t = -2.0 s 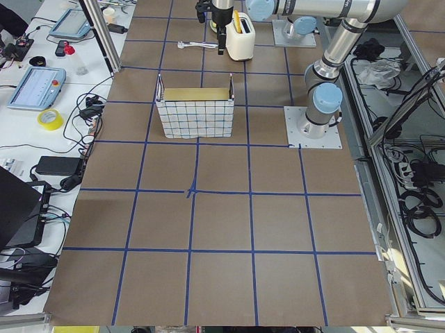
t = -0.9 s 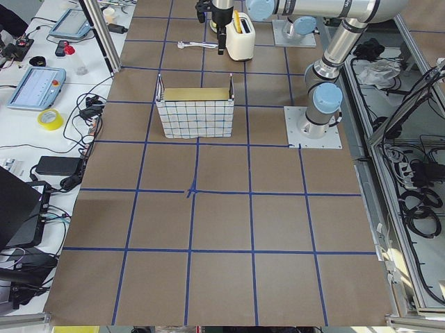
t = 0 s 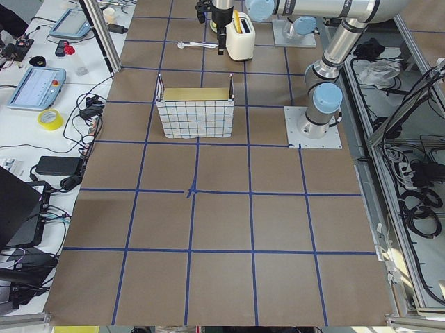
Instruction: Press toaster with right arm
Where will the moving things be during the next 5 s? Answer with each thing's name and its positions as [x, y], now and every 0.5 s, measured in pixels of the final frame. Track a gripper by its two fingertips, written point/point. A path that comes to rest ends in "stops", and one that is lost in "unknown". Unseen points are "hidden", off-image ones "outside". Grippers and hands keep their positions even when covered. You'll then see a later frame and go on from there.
right gripper: outside outside outside outside outside outside outside [234, 10]/[236, 10] [234, 14]/[236, 14] [234, 18]/[236, 18] [234, 21]/[236, 21]

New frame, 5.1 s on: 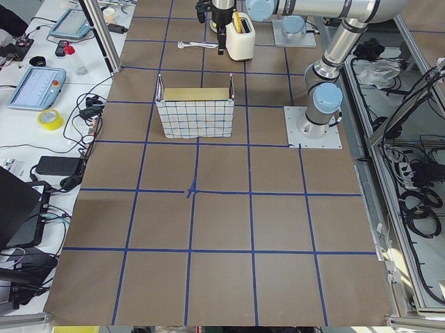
right gripper: [234, 22]/[236, 22] [234, 25]/[236, 25] [234, 27]/[236, 27] [234, 23]/[236, 23] [234, 16]/[236, 16] [234, 12]/[236, 12] outside outside outside outside outside

